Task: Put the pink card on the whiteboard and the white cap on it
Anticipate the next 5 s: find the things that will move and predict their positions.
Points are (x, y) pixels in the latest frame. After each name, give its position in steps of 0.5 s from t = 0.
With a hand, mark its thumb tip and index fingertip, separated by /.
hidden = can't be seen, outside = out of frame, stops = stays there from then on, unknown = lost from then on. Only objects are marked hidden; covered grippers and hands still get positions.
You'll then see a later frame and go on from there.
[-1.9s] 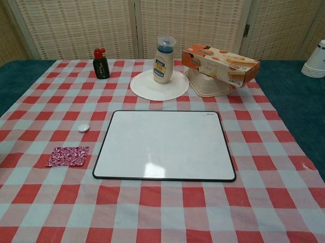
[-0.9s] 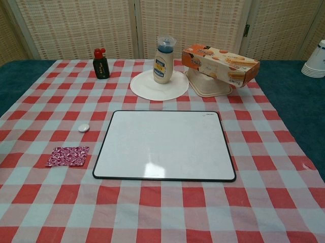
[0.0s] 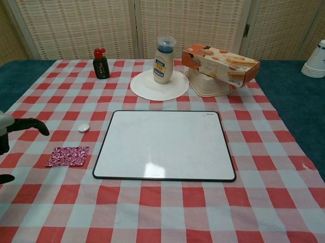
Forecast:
pink patterned card: (68, 156) (68, 156) (68, 156) (68, 156) (68, 156) (67, 157) (67, 157) (73, 150) (116, 132) (156, 130) (173, 138)
silver robot hand with black fingers: (13, 178)/(48, 134) (47, 172)/(70, 132) (56, 173)/(72, 139) (57, 174)/(74, 143) (58, 172)/(74, 144) (58, 169)/(72, 145) (58, 168)/(69, 148) (62, 161)/(73, 141) (106, 142)/(115, 123) (149, 141)/(154, 120) (166, 150)/(170, 130)

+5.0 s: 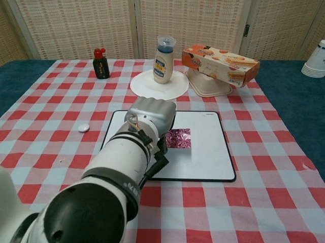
pink patterned card: (173, 138) (168, 141) stops
small round white cap: (84, 128) (84, 128) (84, 128) (84, 128) (84, 128) (84, 128) (84, 128) (84, 127) (90, 126) (131, 131) (164, 139)
silver robot hand with black fingers: (166, 150)/(170, 130) (159, 143)/(165, 119) (117, 129)/(122, 109) (85, 128)/(90, 113) (84, 131)/(89, 118) (84, 133)/(88, 121) (84, 133)/(87, 123) (84, 132)/(87, 123) (91, 131)/(94, 121) (131, 138)/(135, 127) (163, 146)/(167, 134)

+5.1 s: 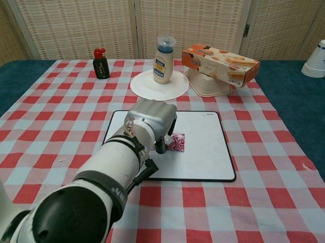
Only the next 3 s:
silver robot hand with black fingers: (166, 147)/(170, 135) (170, 144)/(174, 132) (170, 144)/(175, 132) (167, 143)/(172, 128) (151, 133)/(157, 108) (74, 114)/(83, 61) (15, 90)/(14, 39)

